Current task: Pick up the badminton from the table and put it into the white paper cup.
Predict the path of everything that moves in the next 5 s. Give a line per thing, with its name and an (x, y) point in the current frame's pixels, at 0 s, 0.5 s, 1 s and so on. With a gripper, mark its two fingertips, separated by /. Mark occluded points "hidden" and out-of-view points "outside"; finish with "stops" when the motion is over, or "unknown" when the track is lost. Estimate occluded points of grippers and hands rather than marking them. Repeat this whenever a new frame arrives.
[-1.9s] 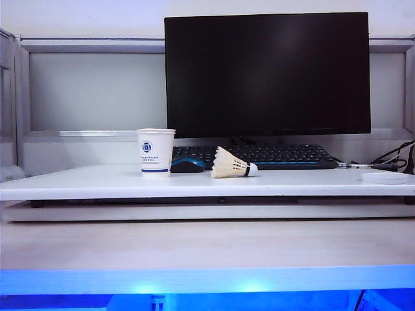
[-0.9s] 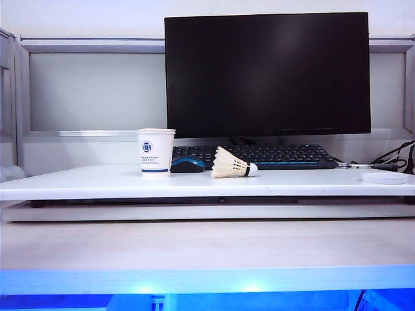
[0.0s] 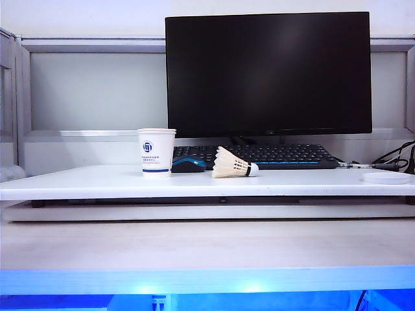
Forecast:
white feather shuttlecock: (231, 165) (231, 165) (231, 165) (231, 165) (231, 165) (231, 165) (231, 165) (231, 165) (230, 162) (221, 157) (210, 122)
robot's right gripper: outside (402, 26)/outside (301, 65)/(338, 87) (252, 107)/(283, 126) (233, 131)/(261, 151) (235, 158)/(264, 170) (244, 174)/(271, 174) (236, 174)/(260, 173) (230, 175)/(252, 173) (231, 174)/(237, 173) (216, 138)/(222, 138)

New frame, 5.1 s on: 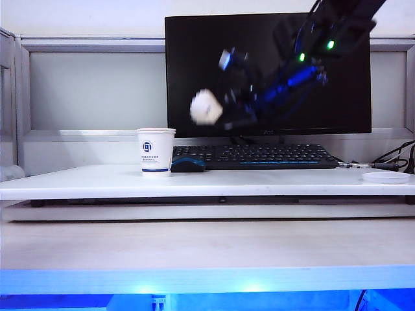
white feather shuttlecock: (209, 110) (162, 71) (142, 78) (152, 117) (154, 136) (154, 144) stops
robot's right gripper: (216, 126)/(222, 127) (165, 83)/(172, 85) (144, 96)/(151, 98) (144, 101)/(159, 104) (151, 102)/(160, 104) (212, 70)/(212, 70) (289, 46)/(289, 46) (350, 42)/(351, 42) (399, 61)/(399, 61) outside outside

